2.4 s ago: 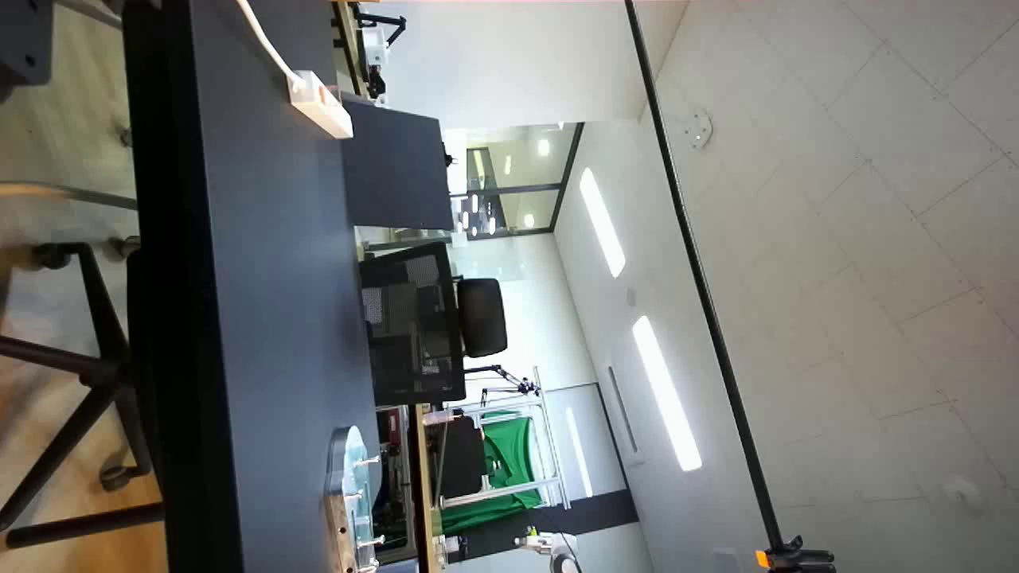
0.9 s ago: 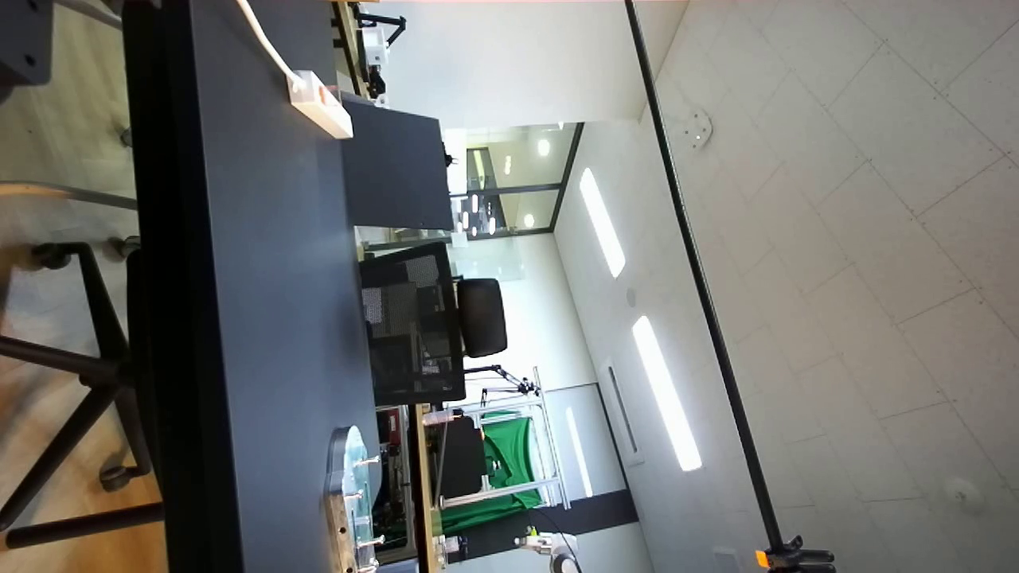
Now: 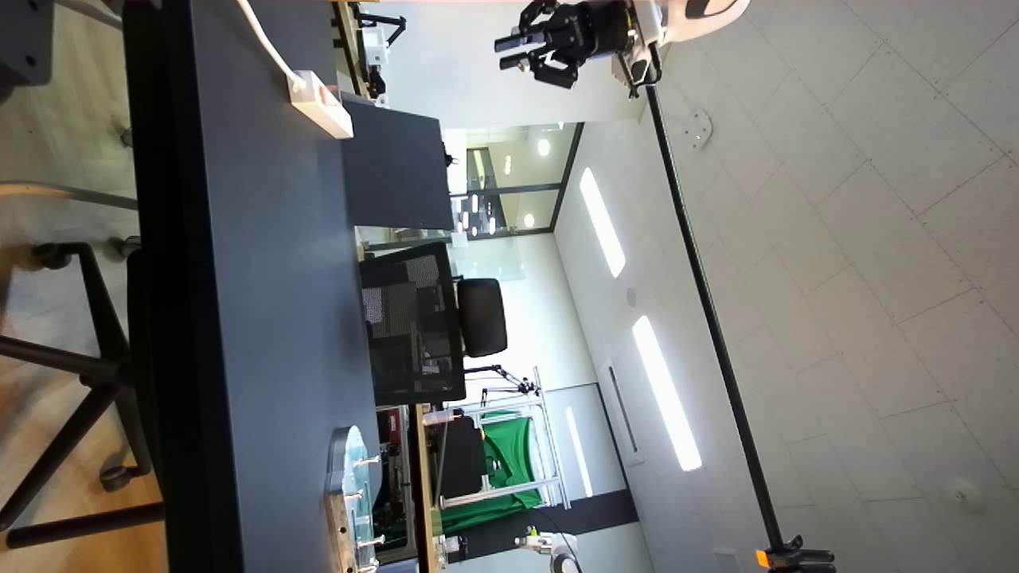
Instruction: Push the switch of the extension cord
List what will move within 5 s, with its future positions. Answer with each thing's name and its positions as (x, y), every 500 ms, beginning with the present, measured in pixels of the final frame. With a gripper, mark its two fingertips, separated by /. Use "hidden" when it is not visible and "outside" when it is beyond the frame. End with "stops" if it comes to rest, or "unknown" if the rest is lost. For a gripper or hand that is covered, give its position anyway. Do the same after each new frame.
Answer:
robot gripper: (500, 65)/(495, 46) (501, 65)/(497, 47) (500, 61)/(498, 56) (485, 66)/(482, 61) (469, 71)/(467, 67) (457, 75)/(454, 72) (457, 75)/(454, 72) (433, 79)/(430, 76) (405, 83)/(402, 80) (379, 84)/(376, 81) (352, 85)/(350, 82)

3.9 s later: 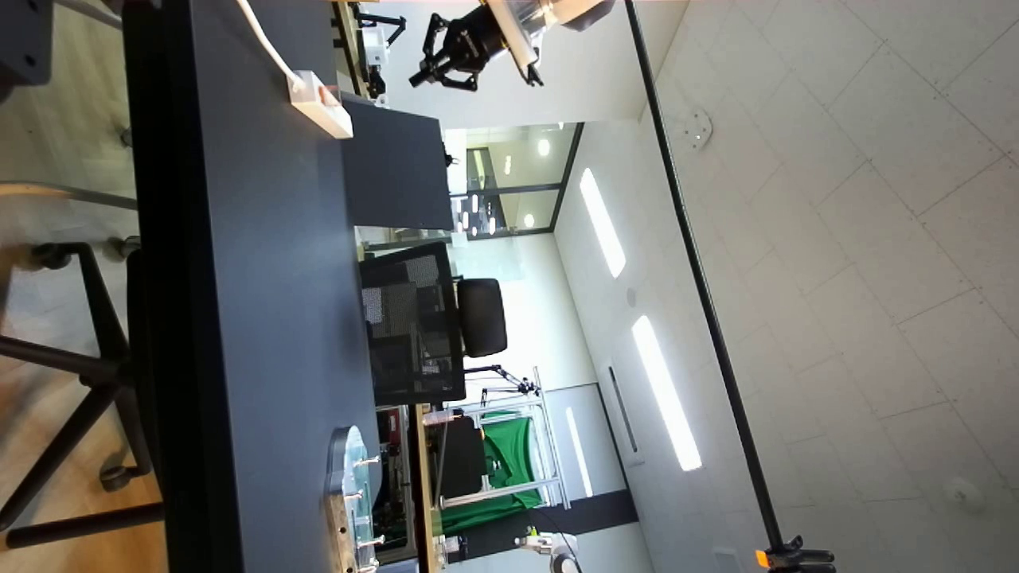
robot gripper: (412, 83)/(409, 80) (386, 84)/(383, 81) (359, 85)/(357, 82) (334, 86)/(332, 83) (328, 90)/(327, 86) (323, 93)/(321, 90) stops

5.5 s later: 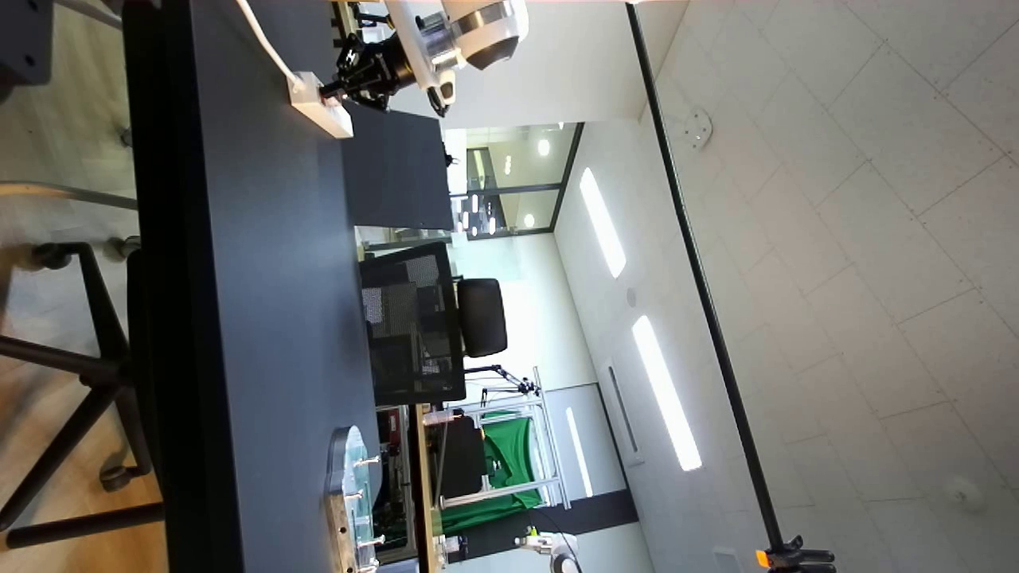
robot gripper: (320, 94)/(320, 91) (320, 94)/(320, 91) (320, 96)/(320, 92) (320, 97)/(320, 94) (320, 99)/(320, 96) (320, 100)/(320, 97) (320, 99)/(322, 96) (320, 101)/(322, 98) (328, 109)/(328, 106) (349, 113)/(348, 110) (366, 113)/(365, 110)

